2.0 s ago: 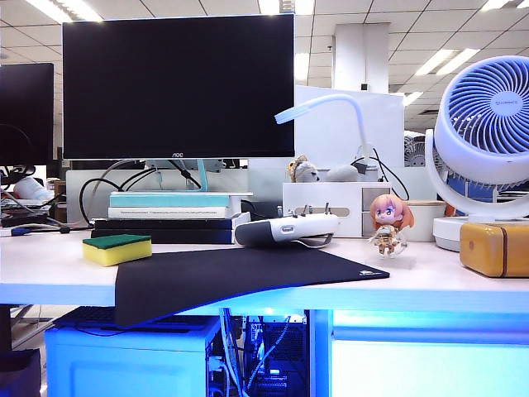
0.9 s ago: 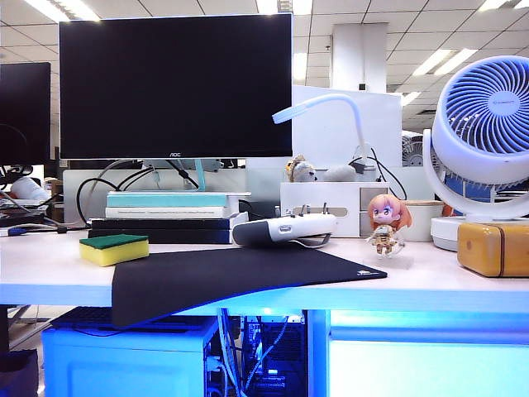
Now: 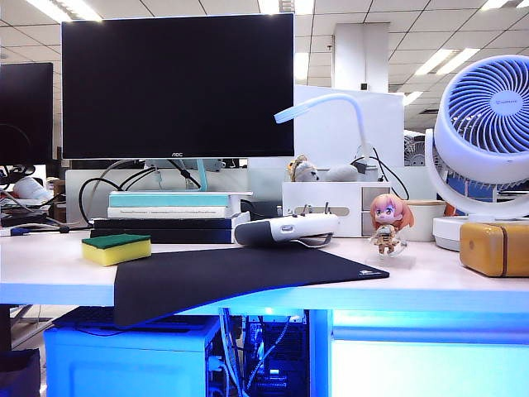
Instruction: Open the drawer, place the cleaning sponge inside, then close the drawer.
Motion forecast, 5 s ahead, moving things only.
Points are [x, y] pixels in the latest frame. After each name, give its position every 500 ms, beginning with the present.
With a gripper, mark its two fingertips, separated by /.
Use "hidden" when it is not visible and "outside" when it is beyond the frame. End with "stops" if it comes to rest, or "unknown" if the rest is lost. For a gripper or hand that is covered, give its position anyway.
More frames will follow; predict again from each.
robot's left gripper: outside outside [23, 42]/[26, 41] [48, 6]/[51, 5] outside outside outside stops

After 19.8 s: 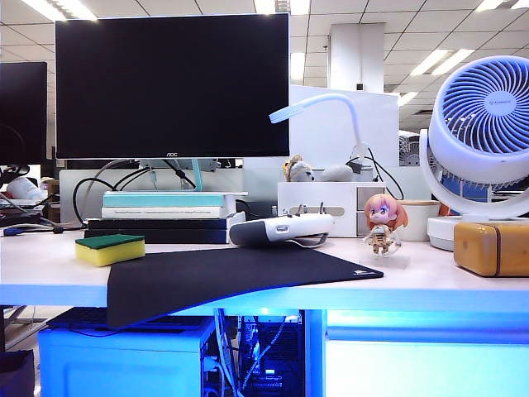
robot's right gripper: outside outside outside outside/[295, 90] outside outside outside outside outside outside outside

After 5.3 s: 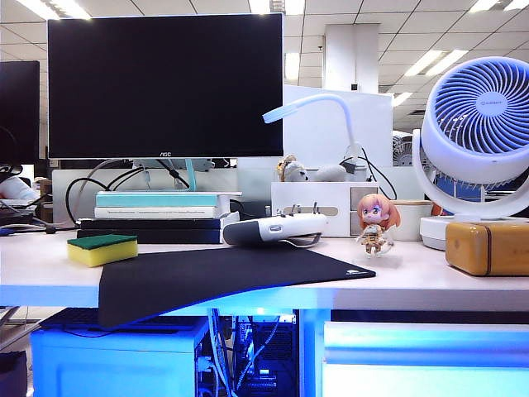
white drawer: [427, 361] [427, 361] [427, 361] [427, 361] [427, 361] [428, 363] [430, 365] [432, 368] [433, 371] [434, 375] [435, 375]

